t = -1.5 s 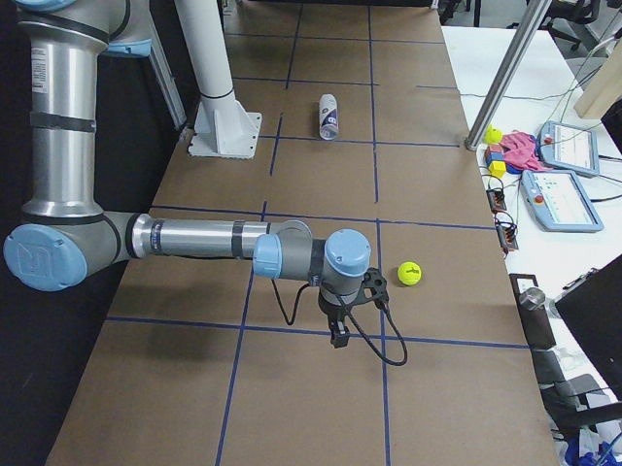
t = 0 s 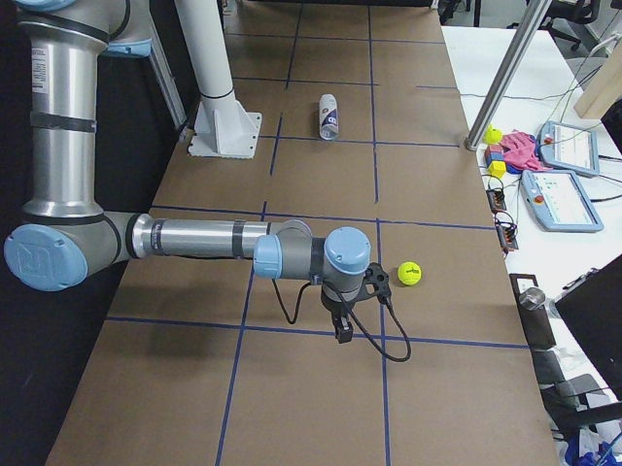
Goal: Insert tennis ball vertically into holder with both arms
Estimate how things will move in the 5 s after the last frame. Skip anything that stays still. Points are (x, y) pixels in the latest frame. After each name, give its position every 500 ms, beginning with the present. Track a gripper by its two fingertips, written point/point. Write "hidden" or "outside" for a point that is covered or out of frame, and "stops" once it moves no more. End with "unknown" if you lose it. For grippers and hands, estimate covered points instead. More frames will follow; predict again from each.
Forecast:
robot's left gripper: outside (374, 6)/(362, 13) (373, 45)/(355, 49) (355, 81)/(335, 86) (349, 91)/(328, 97) (348, 99)/(326, 103) (342, 105)/(320, 109) (342, 109)/(321, 112) (341, 115)/(320, 118) (340, 121)/(320, 124) (340, 123)/(320, 125)

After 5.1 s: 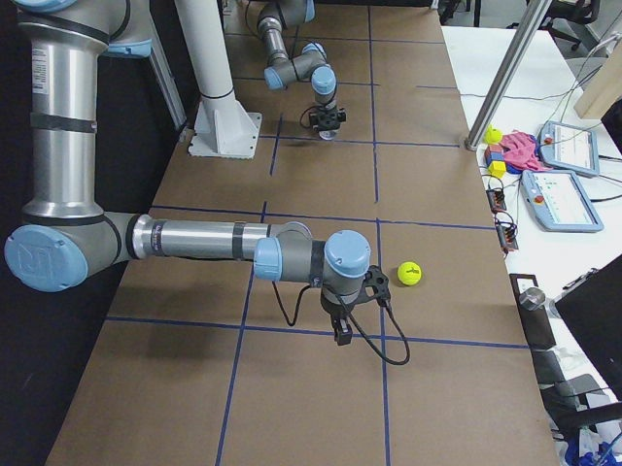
tennis ball can: (328, 116) (333, 112) (337, 108) (341, 104) (342, 100) (344, 96) (349, 98) (355, 106) (357, 112) (354, 116) (354, 117)
robot's left gripper: (339, 123)/(321, 126) (340, 126)/(326, 128) (343, 122)/(330, 124) (354, 104)/(339, 108) (361, 99)/(345, 104) (359, 92)/(343, 96) (361, 83)/(344, 87) (369, 91)/(353, 96) (370, 100)/(355, 105) (367, 105)/(351, 110) (367, 105)/(350, 111)

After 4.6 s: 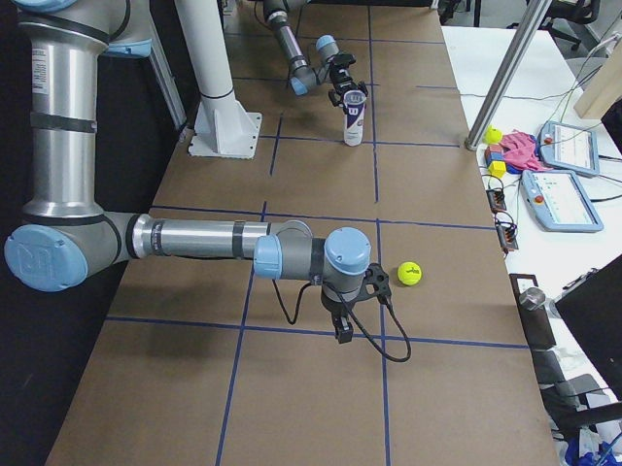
yellow tennis ball: hidden hidden hidden hidden hidden hidden (352, 246) (353, 243) (353, 240) (354, 232) (360, 185)
robot's right gripper: (330, 302)/(339, 335) (330, 302)/(339, 335) (330, 301)/(340, 335) (335, 294)/(345, 328) (345, 264)/(357, 294) (355, 239)/(364, 265) (353, 230)/(361, 254) (356, 229)/(364, 251) (350, 234)/(359, 255) (353, 228)/(360, 243) (360, 184)/(365, 199)

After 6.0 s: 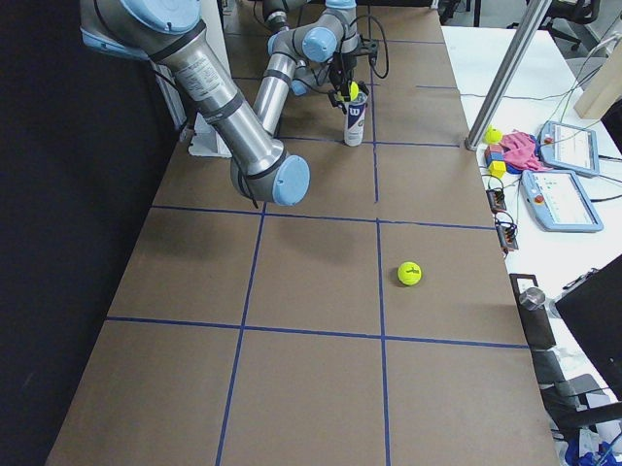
robot's right gripper: (350, 87)/(348, 100) (355, 79)/(353, 91) (354, 82)/(352, 93) (354, 78)/(351, 94) (355, 78)/(353, 94) (369, 92)/(371, 109) (386, 126)/(393, 143) (398, 167)/(410, 185) (407, 210)/(422, 230) (406, 243)/(423, 264) (401, 257)/(418, 277)

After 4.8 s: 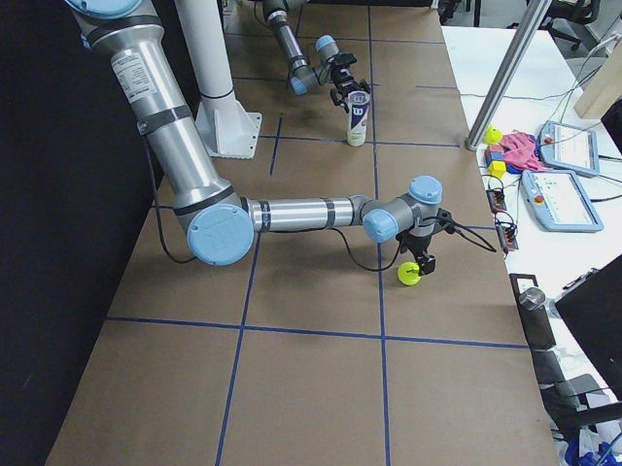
yellow tennis ball: (409, 274) (409, 274) (409, 254) (410, 224) (396, 177) (371, 118) (358, 90) hidden hidden hidden hidden
robot's right gripper: (403, 253)/(420, 273) (399, 263)/(416, 282) (404, 264)/(417, 278) (409, 228)/(419, 243) (391, 166)/(396, 181) (368, 113)/(368, 127) (355, 86)/(354, 99) (356, 81)/(354, 93) (355, 79)/(352, 95) (355, 78)/(352, 95) (362, 89)/(362, 106)

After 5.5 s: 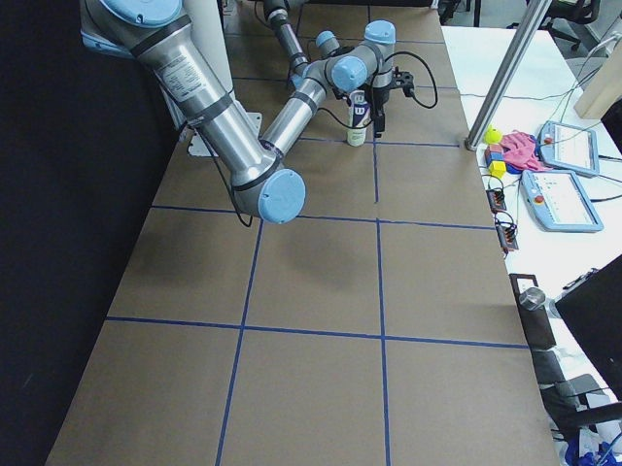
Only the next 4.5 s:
robot's left gripper: (373, 96)/(354, 103) (379, 84)/(359, 91) (389, 72)/(370, 81) (392, 73)/(375, 83) (408, 47)/(392, 58) (411, 27)/(398, 37) (406, 15)/(396, 26) outside/(384, 6) outside outside
robot's right gripper: (373, 119)/(377, 136) (380, 151)/(389, 170) (382, 188)/(396, 209) (370, 232)/(387, 257) (351, 272)/(368, 301) (345, 284)/(360, 315) (339, 289)/(352, 321) (328, 300)/(337, 333) (325, 304)/(332, 338) (324, 305)/(330, 339)

